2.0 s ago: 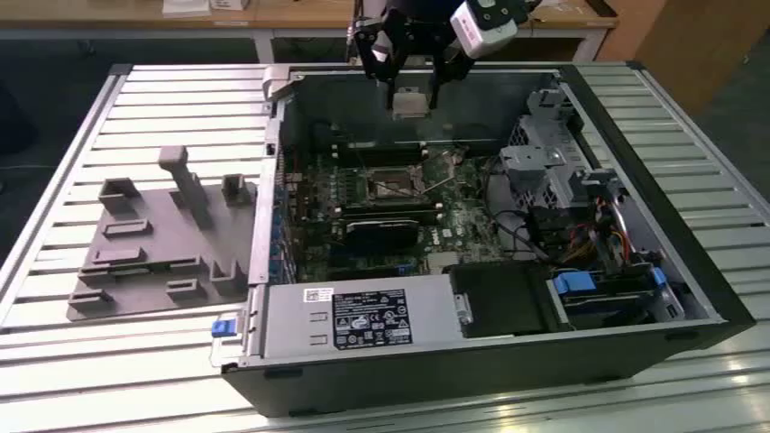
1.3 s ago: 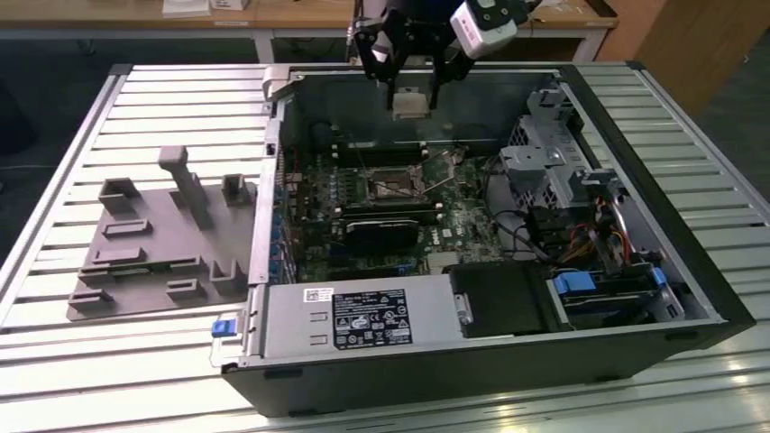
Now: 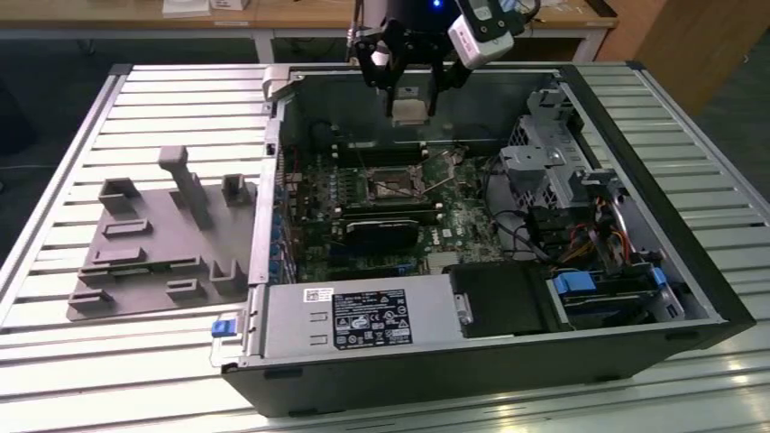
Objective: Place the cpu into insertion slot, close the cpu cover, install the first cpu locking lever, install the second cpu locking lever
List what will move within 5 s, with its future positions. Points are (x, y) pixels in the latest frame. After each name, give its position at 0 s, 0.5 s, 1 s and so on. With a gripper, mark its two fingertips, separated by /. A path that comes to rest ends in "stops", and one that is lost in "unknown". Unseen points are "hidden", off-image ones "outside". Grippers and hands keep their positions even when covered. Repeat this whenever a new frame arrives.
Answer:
silver CPU chip: (409, 112) (409, 114) (409, 118) (409, 121) (409, 125) (409, 129) (408, 133) (408, 136) (408, 139) (408, 143) (408, 146)
gripper: (425, 121)/(391, 121) (424, 123)/(391, 123) (425, 127)/(391, 125) (425, 132)/(392, 128) (425, 136)/(393, 131) (426, 139)/(394, 132) (426, 144)/(395, 135) (426, 148)/(396, 137) (426, 152)/(397, 140) (425, 157)/(398, 143) (425, 161)/(400, 145)

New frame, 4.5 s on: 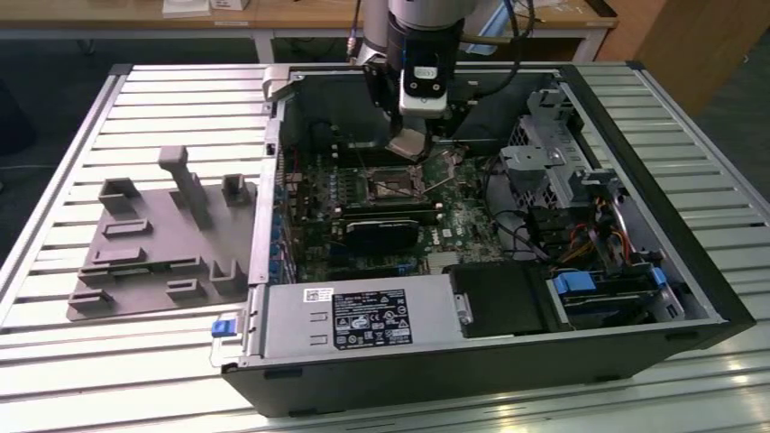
silver CPU chip: (408, 143) (408, 146) (408, 150) (408, 152) (408, 155) (408, 158) (408, 161) (408, 164) (407, 166) (405, 169) (401, 169)
gripper: (425, 157)/(398, 143) (425, 161)/(400, 145) (424, 165)/(401, 148) (424, 169)/(403, 151) (423, 172)/(404, 153) (422, 176)/(406, 156) (421, 179)/(407, 158) (420, 183)/(409, 161) (419, 185)/(409, 163) (415, 188)/(408, 165) (410, 189)/(404, 166)

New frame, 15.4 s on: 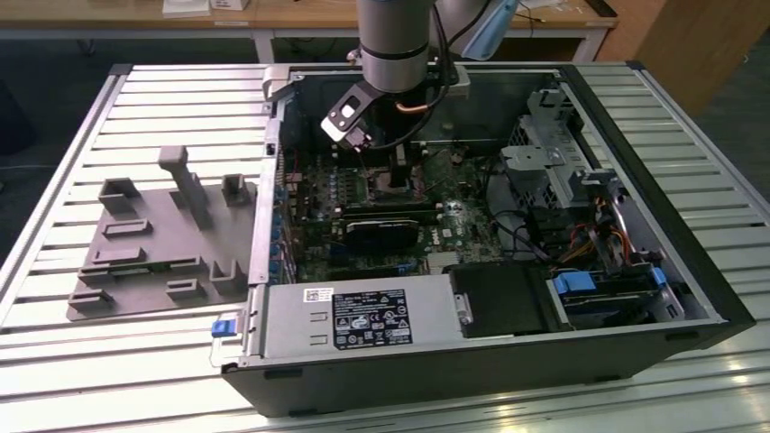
gripper: (397, 190)/(395, 175) (397, 185)/(396, 181) (396, 183)/(396, 183) (396, 183)/(396, 183) (397, 181)/(397, 180) (397, 176)/(397, 176) (398, 170)/(398, 169) (399, 164)/(399, 164) (399, 158)/(399, 158) stops

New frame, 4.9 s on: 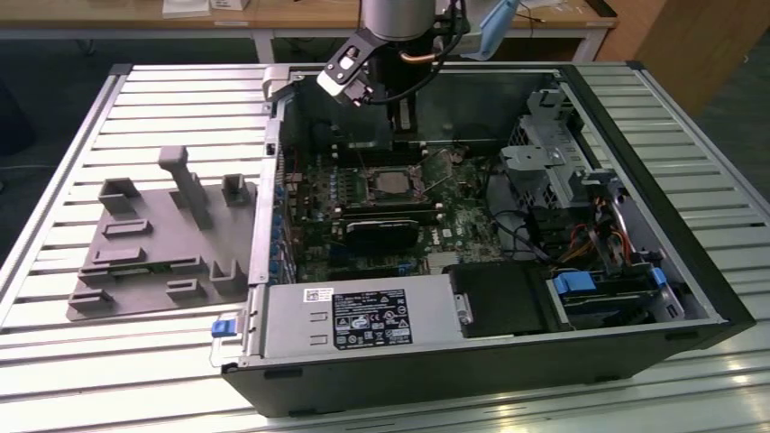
gripper: (400, 155)/(400, 155) (400, 155)/(400, 155) (400, 155)/(400, 155) (405, 155)/(405, 155) (411, 155)/(411, 154) (416, 154)/(416, 154) (420, 154)/(420, 154) (426, 154)/(426, 154) (432, 154)/(432, 154) (441, 154)/(441, 154) (448, 154)/(448, 154)

